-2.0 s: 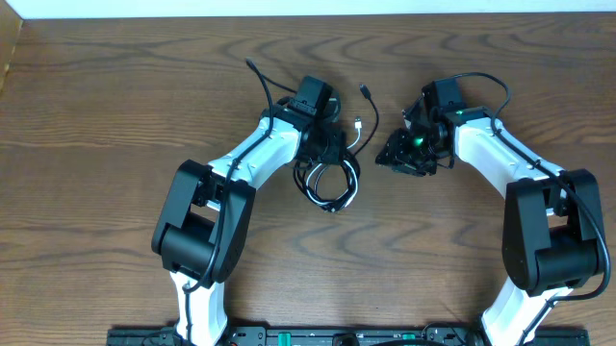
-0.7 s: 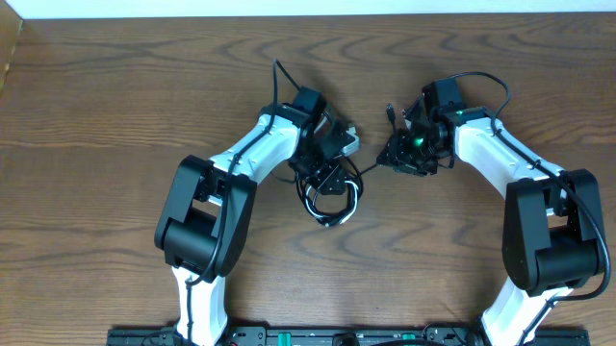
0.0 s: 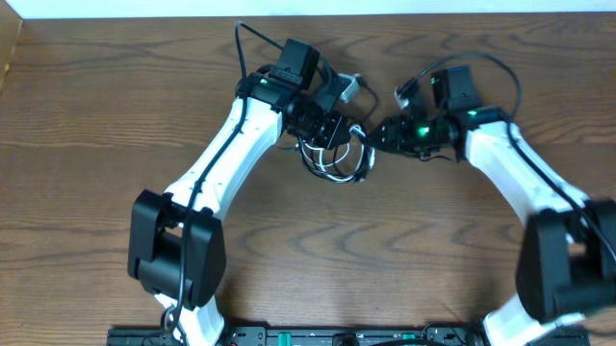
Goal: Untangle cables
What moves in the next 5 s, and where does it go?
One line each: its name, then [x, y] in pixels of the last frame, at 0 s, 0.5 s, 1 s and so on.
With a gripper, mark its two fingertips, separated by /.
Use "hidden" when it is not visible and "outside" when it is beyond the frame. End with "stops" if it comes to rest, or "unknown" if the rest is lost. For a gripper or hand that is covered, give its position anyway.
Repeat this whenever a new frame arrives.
white cable: [339, 154] [341, 150] [344, 165] [345, 181] [342, 183] [340, 185] [340, 185] [323, 175] [300, 157] [308, 154] [317, 151]
black cable: [342, 149] [343, 145] [351, 146] [358, 150] [356, 160] [354, 169] [356, 170] [335, 154] [306, 130] [319, 130] [333, 130]
second black cable: [339, 156] [341, 151] [357, 152] [370, 155] [368, 163] [366, 170] [367, 171] [342, 155] [310, 129] [324, 129] [338, 128]
robot's left gripper: [347, 138]/[348, 138] [350, 129]/[351, 129] [339, 101]/[341, 102] [296, 70]/[297, 70] [283, 78]/[285, 78] [302, 140]/[323, 139] [309, 160]/[324, 158] [324, 144]/[326, 144] [351, 106]/[352, 106] [363, 94]/[365, 94] [365, 86]/[366, 85]
robot's right gripper: [366, 139]/[378, 142] [360, 154]/[376, 159] [367, 160]/[383, 166] [385, 170]/[404, 176] [394, 168]/[415, 174] [404, 145]/[430, 155] [404, 145]/[430, 155] [398, 144]/[423, 152] [366, 135]/[388, 140] [359, 133]/[379, 141] [358, 126]/[377, 137]

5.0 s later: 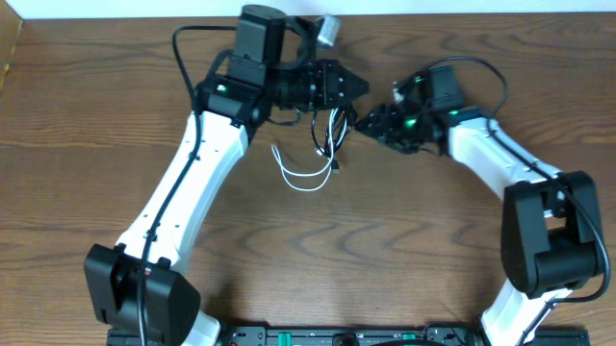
white cable: [317, 151] [317, 147] [323, 149] [333, 155] [335, 160] stops
black cable: [333, 130] [330, 126] [339, 123] [351, 129] [345, 140] [330, 146] stops
second black cable: [338, 128] [339, 124] [347, 125] [360, 133] [360, 143] [355, 148] stops
robot's left gripper: [365, 86]/[366, 85] [352, 78]/[353, 78] [352, 75]/[353, 75] [296, 43]/[297, 42] [236, 15]/[237, 15] [313, 86]/[317, 86] [346, 142]/[365, 151] [328, 141]/[347, 147] [325, 135]/[338, 138] [335, 136]/[349, 140] [339, 143]/[347, 146]
robot's right gripper: [358, 126]/[377, 137] [356, 123]/[373, 133] [340, 127]/[361, 139] [352, 142]/[373, 156] [368, 148]/[391, 162] [404, 126]/[429, 142] [428, 131]/[455, 147] stops

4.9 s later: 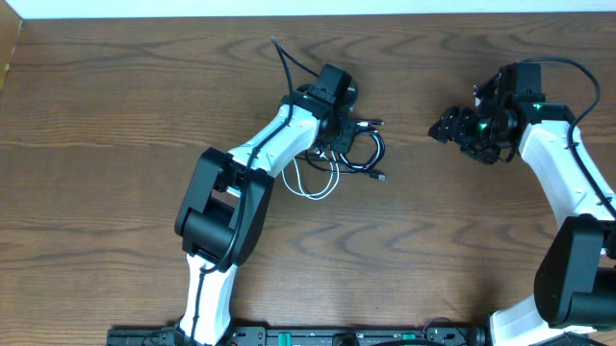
white cable: [332, 163] [334, 164] [330, 161] [325, 156] [320, 155] [320, 155] [338, 168] [344, 172] [344, 172] [344, 172] [338, 172]
black cable: [330, 146] [335, 148] [343, 146] [344, 139] [338, 134] [336, 131] [356, 162] [362, 173] [362, 173] [362, 173] [351, 163]
second black cable: [355, 148] [358, 149] [361, 146] [359, 135] [352, 130] [351, 126] [366, 156] [371, 167] [371, 167] [371, 167] [362, 162]
robot's left gripper: [337, 139]/[348, 143] [342, 148]/[344, 149] [349, 141]/[350, 141] [363, 124]/[364, 124] [353, 109]/[354, 109] [355, 106]/[357, 106] [361, 101]/[362, 101] [350, 118]/[351, 117] [387, 167]/[403, 173] [386, 139]/[404, 141] [389, 146]/[403, 148]
robot's right gripper: [431, 132]/[459, 147] [431, 132]/[459, 147] [421, 133]/[445, 143] [392, 130]/[416, 135] [397, 129]/[419, 134] [387, 149]/[406, 138] [377, 134]/[385, 107] [397, 120]/[415, 102] [436, 122]/[458, 124] [446, 135]/[470, 141] [458, 140]/[487, 153]

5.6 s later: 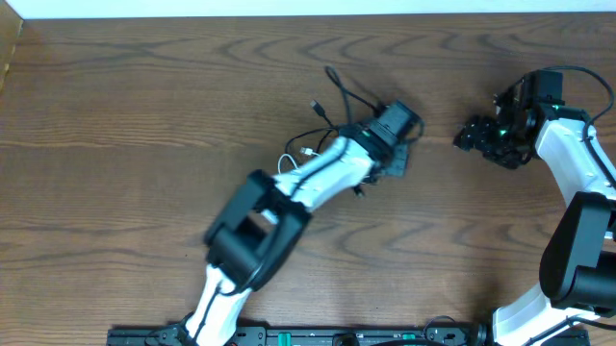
white cable: [332, 172] [335, 162] [343, 152] [356, 145] [374, 146] [399, 156] [390, 170] stops
black cable: [337, 152] [349, 140] [363, 128] [378, 116] [391, 114] [427, 137] [421, 166] [413, 174] [412, 169] stops
second black cable: [351, 157] [356, 140] [366, 127] [381, 115] [401, 115] [443, 134] [429, 150] [419, 165] [417, 164] stops
robot's left gripper: [390, 158]/[391, 159] [370, 104]/[371, 103] [373, 90]/[374, 89] [374, 85]/[375, 85] [375, 84]/[376, 84] [325, 61]/[325, 60] [267, 79]/[268, 78] [303, 89]/[317, 85] [366, 114]/[386, 116] [389, 129]/[406, 129] [417, 144]/[434, 143]
robot's right gripper: [455, 140]/[483, 152] [424, 116]/[436, 120] [377, 113]/[388, 116] [381, 115]/[392, 120] [435, 115]/[435, 115] [483, 142]/[483, 142] [446, 142]/[446, 142] [430, 135]/[430, 135] [435, 136]/[435, 136] [438, 132]/[438, 132] [438, 131]/[438, 131]

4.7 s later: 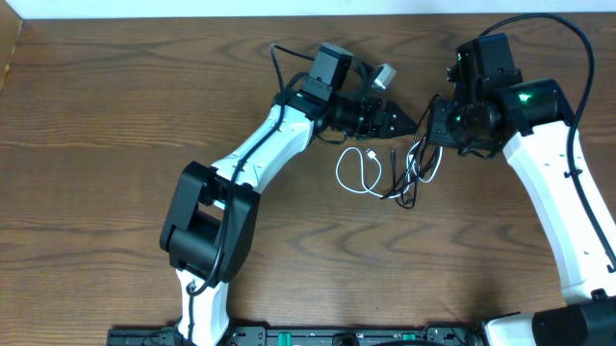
white cable: [392, 171] [394, 170] [391, 161] [368, 151] [313, 132] [306, 118] [311, 123] [315, 132] [316, 133] [317, 133] [366, 103]
black cable: [413, 163] [409, 163] [385, 149] [337, 137] [293, 131] [292, 114] [292, 104] [289, 97] [290, 97] [292, 98] [297, 105]
second black cable: [417, 160] [413, 157] [385, 136] [321, 115] [280, 103] [278, 82] [273, 63] [264, 47] [264, 45] [265, 47] [255, 70]
robot's left gripper: [400, 130]/[417, 130] [423, 149]/[427, 148] [336, 112]/[338, 112] [287, 67]/[289, 67] [291, 42]/[293, 42] [299, 9]/[300, 9] outside outside outside outside [265, 12]/[265, 11]
robot's right gripper: [438, 131]/[438, 131] [438, 131]/[438, 131] [478, 127]/[478, 127] [469, 127]/[484, 132] [453, 116]/[487, 126] [421, 113]/[451, 114] [413, 114]/[443, 113] [395, 108]/[419, 98] [317, 122]/[338, 103] [303, 122]/[310, 113] [395, 76]/[395, 76]

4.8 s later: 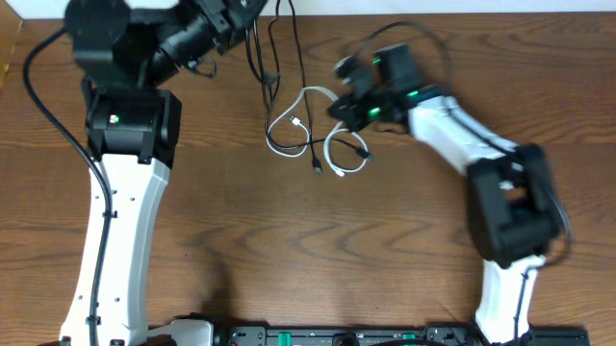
white cable: [318, 133] [462, 96] [551, 93] [569, 116] [554, 136] stops
black cable: [294, 99] [296, 117] [291, 132] [293, 139] [303, 139] [325, 146] [354, 159] stops
second black cable: [266, 48] [236, 82] [245, 92] [261, 99] [282, 95] [329, 130] [396, 193] [396, 194] [396, 194] [396, 194] [395, 178]
robot's left gripper: outside [230, 32]/[231, 31] [231, 49]/[233, 48] [277, 65]/[278, 65] [289, 60]/[290, 60] [356, 107]/[365, 113] [333, 131]/[361, 145] [341, 140]/[370, 145] [353, 152]/[381, 146] [365, 156]/[390, 148] [387, 128]/[389, 128]
robot's right gripper: [334, 109]/[334, 109] [512, 42]/[512, 42] outside [610, 48]/outside [491, 61]/[522, 72] [454, 67]/[485, 70] [469, 74]/[501, 81] [471, 87]/[505, 98] [471, 90]/[506, 101] [473, 94]/[508, 106] [473, 97]/[510, 110]

